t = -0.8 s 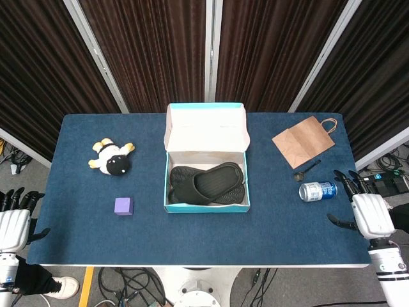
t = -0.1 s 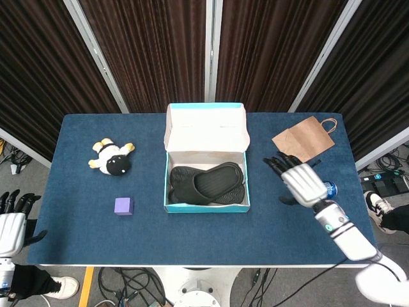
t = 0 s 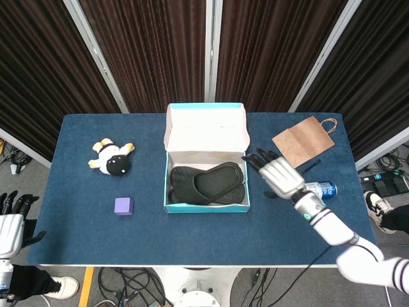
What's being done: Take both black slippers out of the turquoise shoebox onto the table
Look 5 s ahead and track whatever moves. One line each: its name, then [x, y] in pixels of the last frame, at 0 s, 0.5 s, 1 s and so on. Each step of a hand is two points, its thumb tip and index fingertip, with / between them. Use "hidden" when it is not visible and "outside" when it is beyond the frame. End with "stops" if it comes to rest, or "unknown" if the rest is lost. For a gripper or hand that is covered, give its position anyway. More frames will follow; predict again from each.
black slipper, strap side up: [206, 184] [205, 183] [203, 181] [219, 162] [292, 159] [306, 161] [303, 162] stops
black slipper, sole side up: [207, 185] [206, 185] [204, 184] [201, 183] [200, 182] [200, 182] [200, 182] [200, 182] [199, 183] [194, 187] [190, 189]
turquoise shoebox: [207, 158] [207, 158] [205, 157] [202, 156] [202, 156] [202, 156] [202, 156] [202, 156] [202, 156] [198, 159] [196, 162]
left robot hand: [45, 232]/[39, 198] [42, 234]/[35, 199] [40, 234]/[32, 200] [42, 232]/[35, 198] [49, 232]/[43, 197] [48, 233]/[42, 199] [47, 234]/[40, 200] [46, 236]/[40, 201] [44, 238]/[39, 204] [43, 241]/[36, 206] [43, 242]/[37, 207]
right robot hand: [265, 193]/[242, 157] [235, 192]/[218, 163] [211, 189]/[198, 167] [239, 177]/[225, 145] [313, 180]/[303, 145] [324, 176]/[314, 141] [301, 176]/[290, 137] [254, 186]/[240, 144] [222, 191]/[204, 156] [208, 193]/[189, 164] [201, 196]/[182, 168]

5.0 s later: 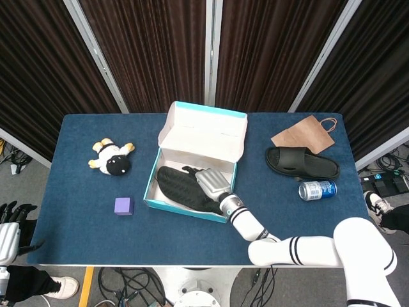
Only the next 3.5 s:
black slipper, sole side up: [190, 189] [189, 189] [186, 188] [186, 189] [187, 182] [217, 174] [263, 178] [272, 180]
turquoise shoebox: [196, 162] [196, 162] [194, 160] [190, 160] [186, 160] stops
right robot hand: [201, 196]/[182, 168] [199, 193]/[184, 163] [188, 195]/[172, 167] [184, 194]/[170, 168] [185, 186]/[171, 161] [220, 178]/[203, 151] [271, 185]/[253, 157] [281, 194]/[266, 162]

